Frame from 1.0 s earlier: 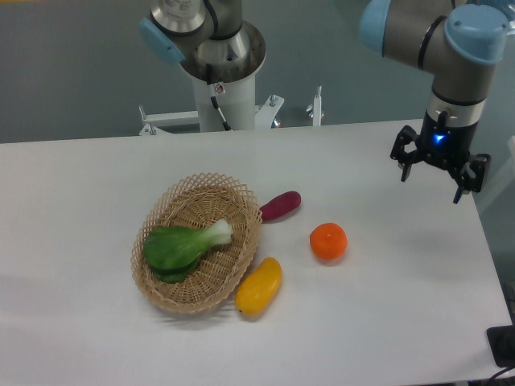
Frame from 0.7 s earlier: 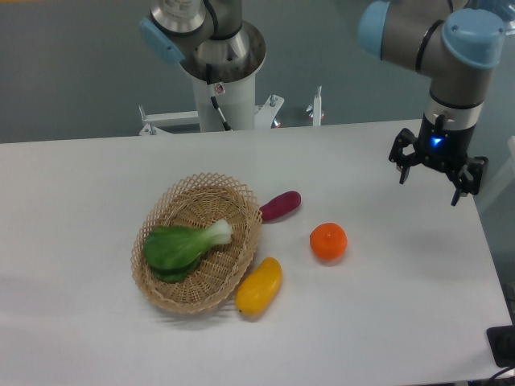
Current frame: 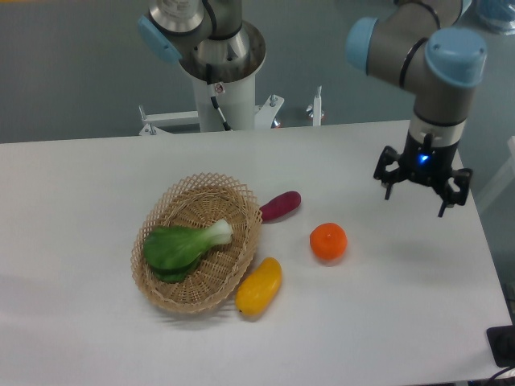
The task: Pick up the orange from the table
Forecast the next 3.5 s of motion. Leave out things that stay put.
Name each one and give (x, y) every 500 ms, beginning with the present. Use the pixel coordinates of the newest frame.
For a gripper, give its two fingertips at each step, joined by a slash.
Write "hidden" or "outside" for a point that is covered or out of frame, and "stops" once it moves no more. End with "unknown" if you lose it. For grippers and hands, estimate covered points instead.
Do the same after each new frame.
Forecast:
orange: (328, 242) (328, 242) (328, 242) (328, 242) (329, 242) (332, 243) (347, 239) (375, 233)
gripper: (444, 209)/(395, 194) (387, 241)/(343, 228) (366, 246)/(325, 233) (351, 243)/(311, 230) (350, 248)/(310, 235) (353, 250)/(314, 238) (346, 248)/(319, 239) (387, 252)/(356, 243)

